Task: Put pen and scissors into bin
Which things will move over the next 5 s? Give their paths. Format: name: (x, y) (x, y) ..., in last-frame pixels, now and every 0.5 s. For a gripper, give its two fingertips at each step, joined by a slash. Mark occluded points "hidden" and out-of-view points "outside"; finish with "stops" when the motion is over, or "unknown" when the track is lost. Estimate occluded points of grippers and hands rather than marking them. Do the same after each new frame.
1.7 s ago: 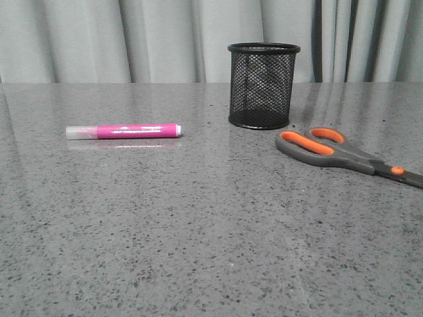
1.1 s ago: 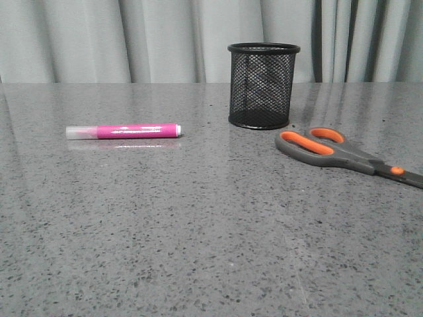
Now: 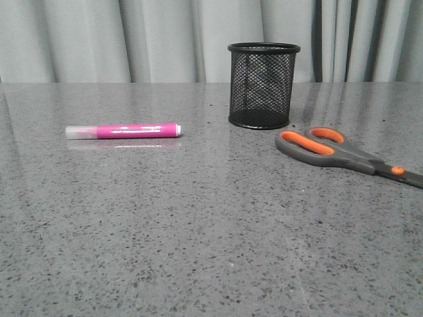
pink pen: (124, 131) (124, 131) (124, 131) (124, 131) (124, 131) (124, 131) (124, 131) (129, 106) (141, 1) (206, 13) (271, 24)
robot's left gripper: outside outside outside outside (33, 39)/(41, 39) (129, 107)/(125, 119) (143, 125)/(140, 137) (137, 136)/(136, 140) outside outside (305, 19)/(311, 19)

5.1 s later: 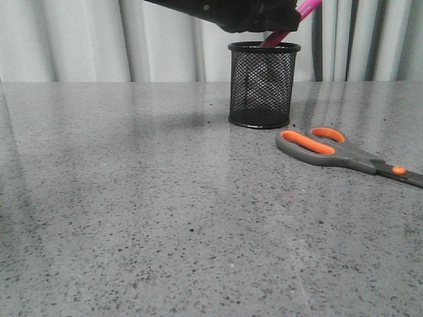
pink pen: (287, 26) (264, 72) stops
grey and orange scissors: (353, 158) (353, 158) (353, 158) (353, 158) (353, 158) (353, 158) (350, 158) (351, 59) (318, 3) (280, 4) (259, 14)
robot's left gripper: (302, 21)/(310, 21) outside outside outside outside stops
robot's right gripper: outside outside outside (391, 93)/(421, 90) (349, 159)/(371, 151) (342, 169)/(363, 160) (349, 175)/(360, 166) (340, 98)/(351, 93) outside outside (246, 17)/(261, 18)

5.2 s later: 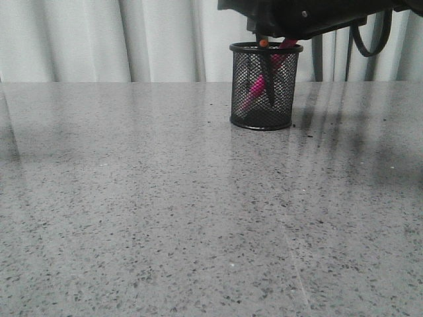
grey and orange scissors: (261, 28) (261, 28) (254, 50) stops
robot's right gripper: (248, 23)/(262, 24) (247, 22)/(263, 24) (246, 4)/(270, 7) outside outside stops

